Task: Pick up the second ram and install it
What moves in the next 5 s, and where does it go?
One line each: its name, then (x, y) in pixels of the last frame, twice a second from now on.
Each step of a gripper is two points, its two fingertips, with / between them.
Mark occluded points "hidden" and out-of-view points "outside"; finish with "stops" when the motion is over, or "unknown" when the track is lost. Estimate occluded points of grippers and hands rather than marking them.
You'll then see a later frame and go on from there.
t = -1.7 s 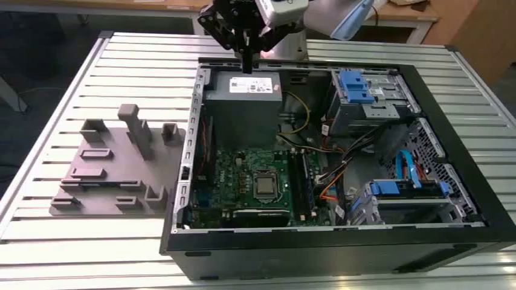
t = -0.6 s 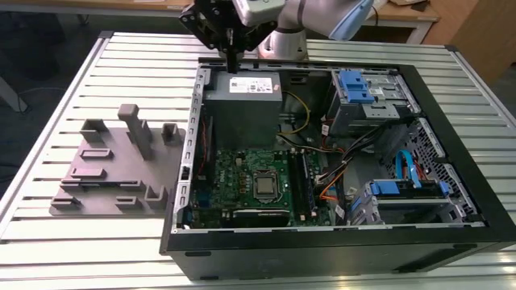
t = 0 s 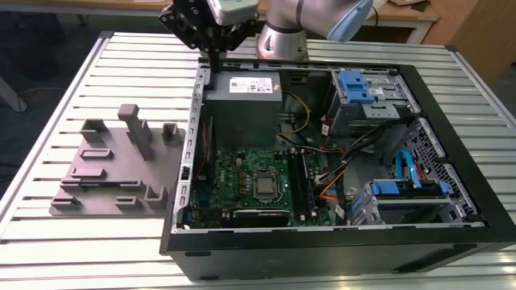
gripper: (219, 69)/(219, 69) (210, 69)/(209, 69) (199, 70)/(199, 70) (189, 70)/(189, 70) (175, 71)/(174, 71) (162, 71)/(161, 71) (153, 72)/(153, 72) (147, 74)/(146, 74) (142, 75)/(142, 75) (137, 77)/(137, 76) (133, 78)/(132, 78)

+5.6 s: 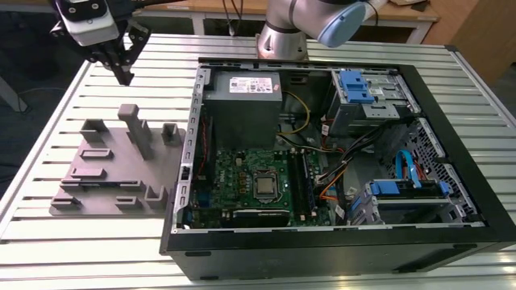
gripper: (128, 81)/(128, 81) (125, 84)/(125, 84) (120, 92)/(119, 92) (114, 100)/(113, 100) (109, 109)/(108, 109) (104, 118)/(104, 118) (101, 126)/(100, 126) (98, 133)/(98, 133) (96, 138)/(96, 138) (94, 143)/(94, 143) (92, 147)/(92, 147)

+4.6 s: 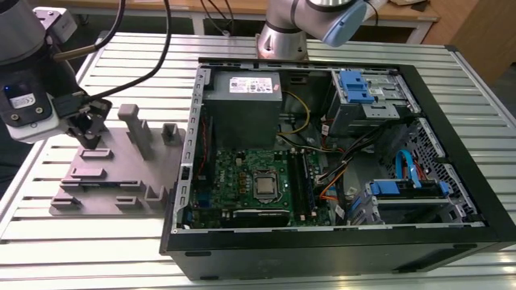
gripper: (94, 144)/(93, 144) (92, 148)/(91, 148) (90, 152)/(90, 152) (90, 156)/(90, 155) (92, 159)/(92, 159) (94, 162)/(94, 162) (97, 165)/(96, 165) (99, 168)/(98, 168) (101, 170)/(100, 170) (103, 173)/(102, 173) (105, 176)/(104, 176)

